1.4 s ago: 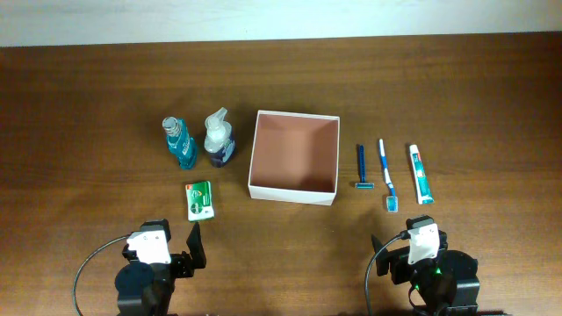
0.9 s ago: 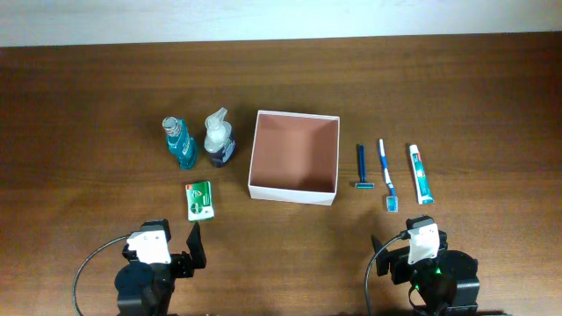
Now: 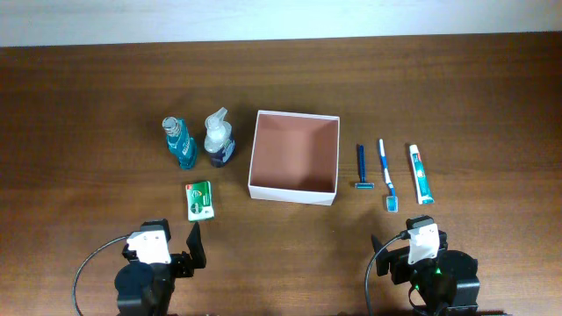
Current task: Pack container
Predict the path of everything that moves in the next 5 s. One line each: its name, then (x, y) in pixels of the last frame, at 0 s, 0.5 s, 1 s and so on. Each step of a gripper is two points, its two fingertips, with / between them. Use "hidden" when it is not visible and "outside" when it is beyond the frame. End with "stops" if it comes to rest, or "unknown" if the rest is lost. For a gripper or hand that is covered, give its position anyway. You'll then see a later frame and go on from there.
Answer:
teal mouthwash bottle: (180, 144) (180, 144) (180, 144) (180, 144) (177, 147) (174, 151) (246, 148) (319, 146) (328, 141) stops
robot's left gripper: (153, 230)/(197, 225) (164, 217)/(206, 218) (141, 141)/(189, 139) (143, 127)/(184, 121) (163, 137)/(180, 135) (165, 139)/(179, 138) (240, 95)/(255, 100) (316, 129)/(329, 136) (316, 118)/(343, 133) (242, 78)/(281, 91) (209, 122)/(240, 127)

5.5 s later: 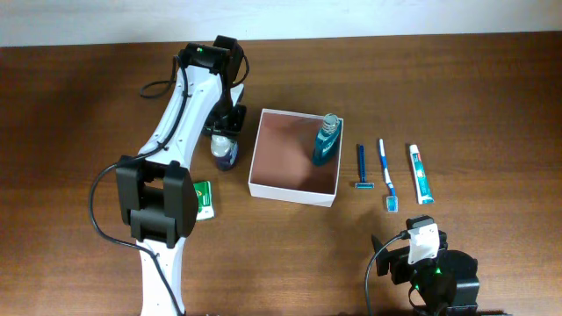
clear pump soap bottle: (224, 145) (261, 125) (290, 124) (293, 135) stops
green and white soap box: (199, 201) (199, 201) hidden (199, 201) (199, 201) (199, 201) (199, 201) (196, 193) (201, 182) (238, 157) (266, 148)
robot's left gripper: (216, 138)/(233, 141) (251, 112)/(269, 118) (282, 113)/(300, 119) (283, 120)/(308, 128) (244, 106)/(277, 115) (182, 175)/(224, 180) (181, 206)/(209, 200) (192, 212)/(212, 207) (184, 172)/(207, 169) (248, 131)/(269, 135) (255, 135)/(279, 141)

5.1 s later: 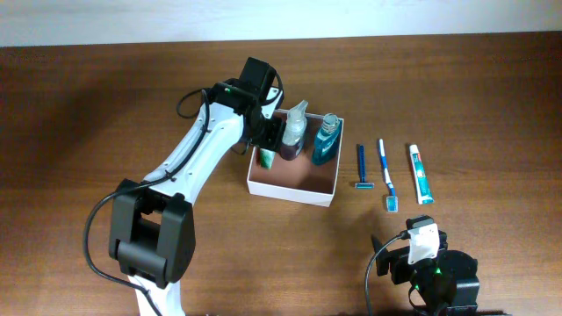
green and white soap box: (268, 152) (278, 168) stops
blue razor: (363, 167) (363, 167) (363, 167) (363, 167) (363, 167) (363, 167) (363, 167) (363, 167) (370, 169) (377, 172) (384, 160)
robot's left gripper: (256, 136)/(280, 142) (243, 138)/(266, 140) (157, 124)/(189, 123) (123, 137)/(182, 135) stops
robot's right gripper: (373, 237)/(414, 225) (374, 237)/(414, 225) (373, 237)/(414, 225) (362, 232)/(399, 219) (371, 206)/(407, 207) (365, 157)/(393, 162) (353, 167)/(378, 170) (357, 169)/(371, 170) (367, 175)/(374, 175) (371, 177)/(372, 177) (380, 168)/(381, 168)

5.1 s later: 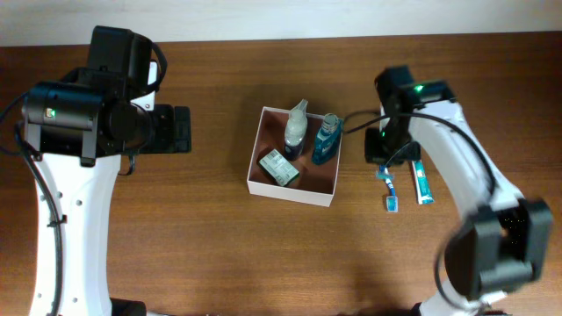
blue razor: (385, 159) hidden hidden (305, 183) stops
blue and white toothbrush: (387, 176) hidden hidden (387, 176) (387, 176) (387, 176) (386, 170) (339, 164) (298, 165) stops
robot's right gripper: (378, 159)/(379, 159) (290, 163)/(291, 162) (296, 183)/(305, 160) (340, 137)/(385, 115) (374, 150)/(402, 151) (369, 171)/(388, 172) (384, 179)/(384, 179) (327, 150)/(327, 150) (290, 152)/(290, 152) (313, 163)/(344, 128) (415, 147)/(452, 153)

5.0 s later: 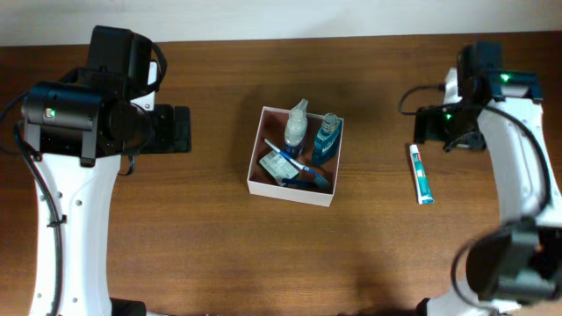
teal and white toothpaste tube: (421, 175) (417, 175) (414, 178) (414, 183) (410, 183) (407, 176) (360, 167) (304, 169) (302, 172) stops
robot's right gripper: (415, 142)/(453, 147) (403, 174)/(428, 179) (409, 183)/(416, 184) (403, 137)/(434, 139) (395, 181)/(415, 183) (406, 188)/(407, 188) (337, 162)/(337, 161) (299, 168)/(307, 151) (319, 151)/(359, 111) (404, 132)/(467, 112) (431, 129)/(500, 116)

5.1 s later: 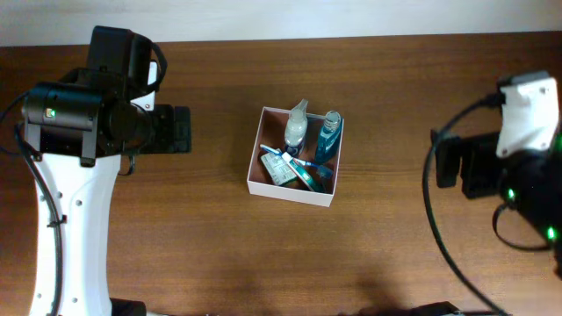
robot's left gripper: (123, 137)/(181, 134) (123, 137)/(181, 134) (123, 137)/(181, 134) (123, 137)/(181, 134) (123, 137)/(181, 134) (123, 137)/(181, 134) (123, 137)/(181, 134) (123, 137)/(181, 134) (123, 137)/(181, 134) (122, 137)/(181, 135) (93, 107)/(159, 100)
robot's right gripper: (433, 135)/(502, 122) (416, 198)/(475, 187) (394, 226)/(443, 217) (387, 231)/(433, 223) (384, 235)/(429, 226) stops

